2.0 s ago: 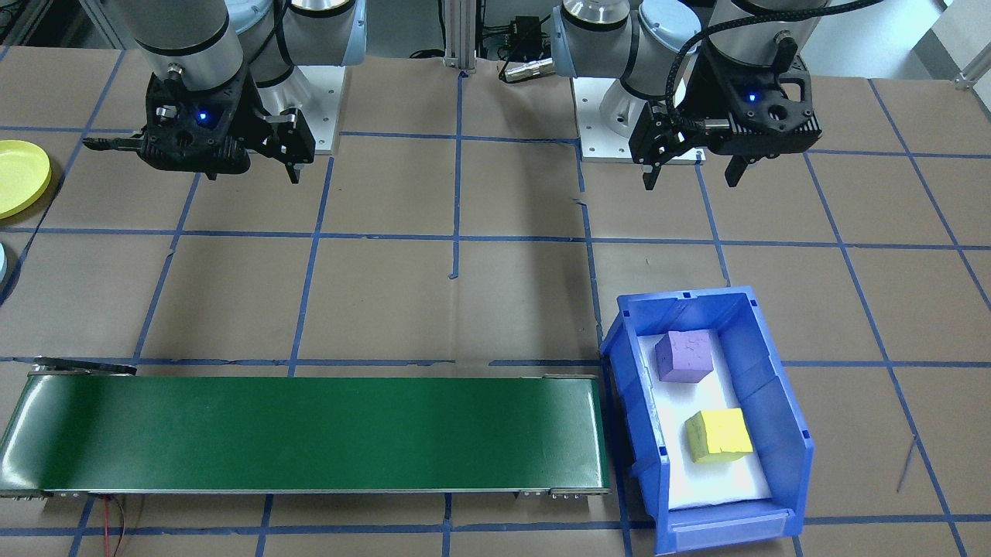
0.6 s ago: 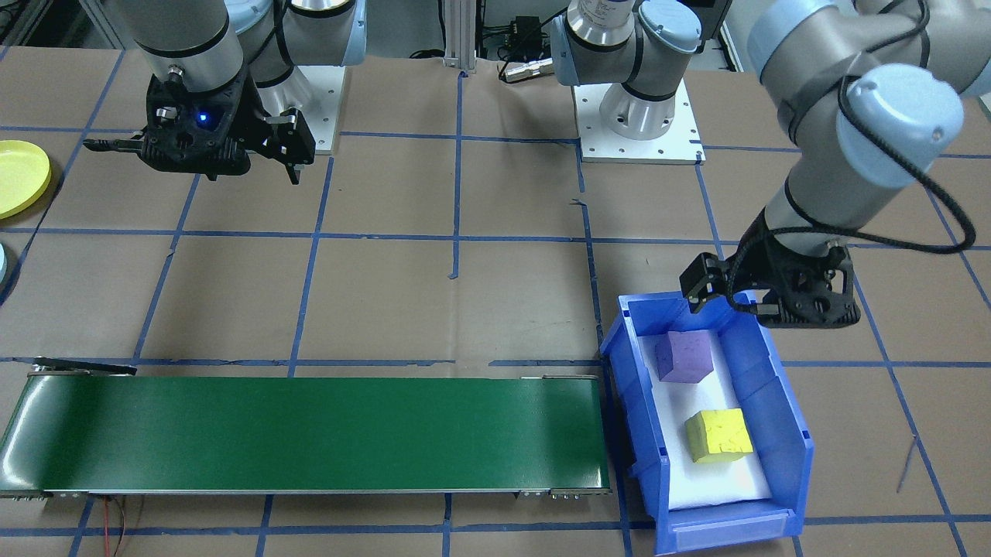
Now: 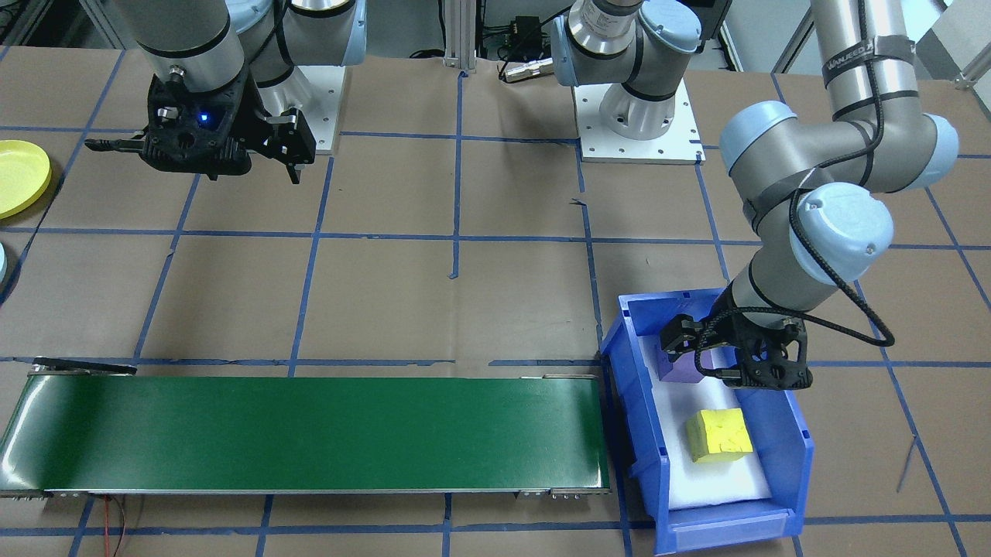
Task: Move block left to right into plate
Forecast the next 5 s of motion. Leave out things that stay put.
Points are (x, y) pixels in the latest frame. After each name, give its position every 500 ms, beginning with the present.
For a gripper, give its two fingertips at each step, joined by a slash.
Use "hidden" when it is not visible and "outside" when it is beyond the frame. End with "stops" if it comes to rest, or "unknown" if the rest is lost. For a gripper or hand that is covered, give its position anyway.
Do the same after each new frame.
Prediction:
purple block: (684, 356) (692, 358) (699, 360) (700, 364) (654, 384) (600, 409) (554, 429) (540, 427) (517, 426) (493, 425) (467, 425)
left gripper: (211, 178)/(296, 183) (211, 178)/(296, 183) (211, 179)/(296, 184) (211, 179)/(296, 184) (211, 179)/(296, 184) (212, 190)/(296, 193) (220, 223)/(302, 224) (245, 307)/(325, 309) (263, 365)/(340, 364) (276, 402)/(351, 400) (280, 404)/(354, 402)
right gripper: (667, 357)/(732, 362) (676, 360)/(739, 365) (685, 363)/(745, 367) (686, 367)/(746, 372) (638, 382)/(705, 386) (580, 405)/(647, 409) (532, 421)/(598, 425) (537, 405)/(606, 410) (625, 421)/(696, 424) (683, 431)/(754, 435) (691, 435)/(758, 439)

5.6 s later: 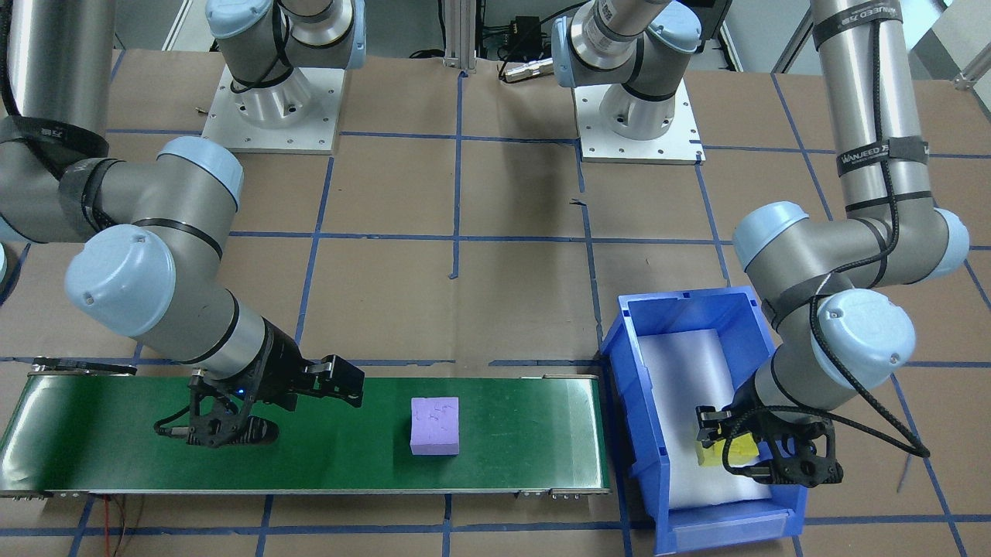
purple block: (435, 425) (414, 425) (392, 425) (366, 426) (337, 427) (248, 433) (180, 438) hidden hidden hidden hidden
yellow block: (726, 441) (669, 417) (612, 394) (579, 405) (556, 431) (532, 430) (508, 429) (485, 429) (461, 429) (436, 429) (413, 429)
left gripper: (285, 407)/(358, 404) (286, 408)/(359, 405) (288, 408)/(360, 405) (289, 411)/(361, 408) (291, 415)/(361, 411) (205, 420)/(277, 415) (139, 424)/(212, 418) outside outside outside outside
right gripper: (701, 439)/(763, 444) (645, 413)/(709, 418) (588, 387)/(654, 392) (554, 398)/(620, 403) (530, 425)/(594, 429) (582, 365)/(656, 368) (626, 299)/(709, 300) (642, 219)/(725, 219) (653, 177)/(737, 177) (660, 170)/(745, 170) (660, 167)/(745, 167)

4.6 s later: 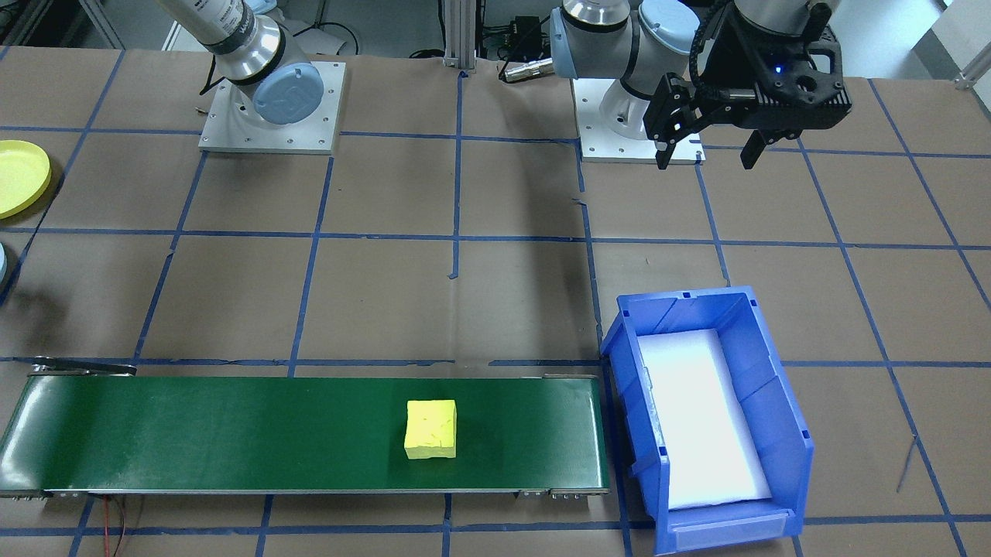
yellow block: (430, 429) (408, 429) (386, 429) (360, 429) (331, 429) (305, 431) (270, 431) (208, 430) (141, 356) (73, 264) (5, 172)
left gripper: outside outside outside (101, 348)/(177, 350) (224, 389)/(294, 396) (235, 404)/(303, 409) (228, 415)/(296, 417) (169, 419)/(238, 412) outside outside outside

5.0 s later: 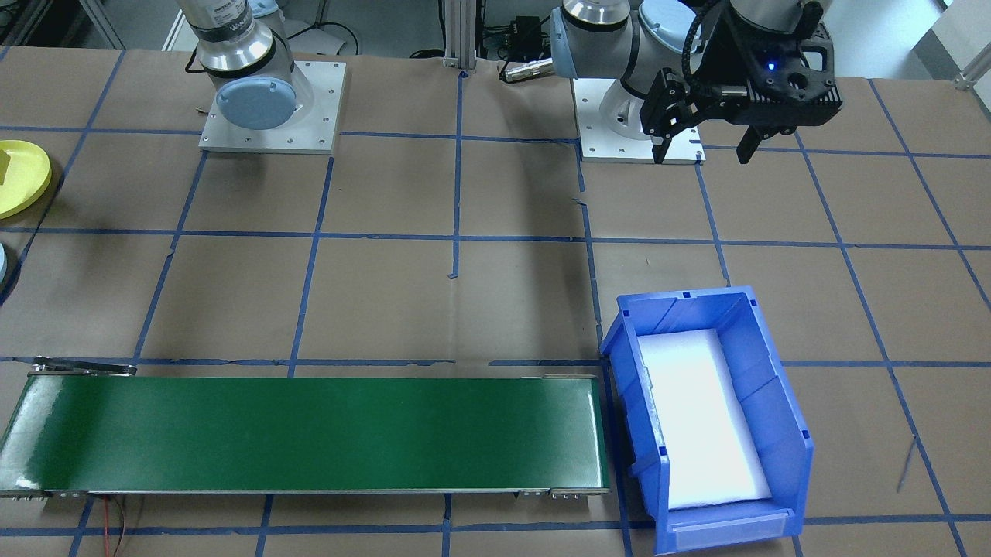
left gripper: outside outside outside outside (159, 223)/(243, 234) (176, 220)/(261, 229) (200, 217)/(286, 223) (212, 215)/(298, 220) (203, 217)/(288, 220) stops

